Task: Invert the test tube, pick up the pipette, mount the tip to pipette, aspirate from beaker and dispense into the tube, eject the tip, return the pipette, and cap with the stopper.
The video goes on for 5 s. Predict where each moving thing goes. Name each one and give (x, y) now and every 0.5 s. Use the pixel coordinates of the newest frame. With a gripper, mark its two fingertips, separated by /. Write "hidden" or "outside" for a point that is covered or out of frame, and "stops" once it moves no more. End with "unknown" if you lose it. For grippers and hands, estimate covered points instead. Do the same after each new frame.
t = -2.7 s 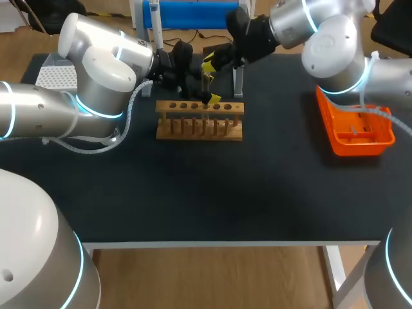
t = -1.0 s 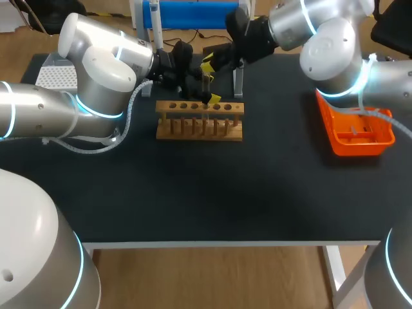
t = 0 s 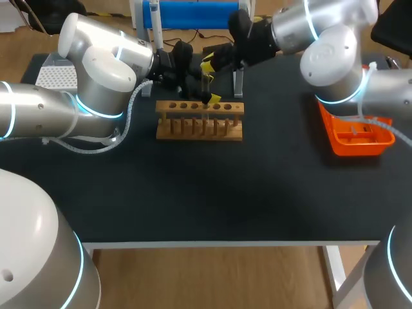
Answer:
robot's right gripper: (200, 68)/(202, 64) (201, 67)/(202, 64) (200, 65)/(202, 62) (201, 69)/(202, 65) (201, 72)/(203, 68) (200, 76)/(204, 67) (201, 76)/(207, 55) (206, 70)/(209, 52) (206, 60)/(206, 57) (203, 60)/(203, 60) (201, 62)/(201, 62)

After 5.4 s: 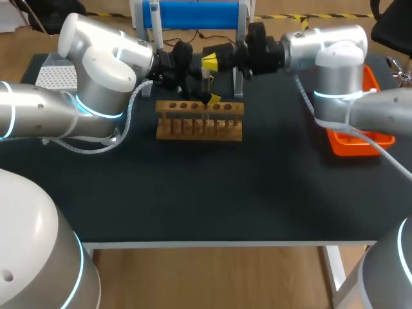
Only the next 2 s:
robot's right gripper: (200, 64)/(200, 64) (199, 67)/(199, 67) (199, 69)/(199, 69) (201, 57)/(201, 57) (221, 56)/(219, 41)

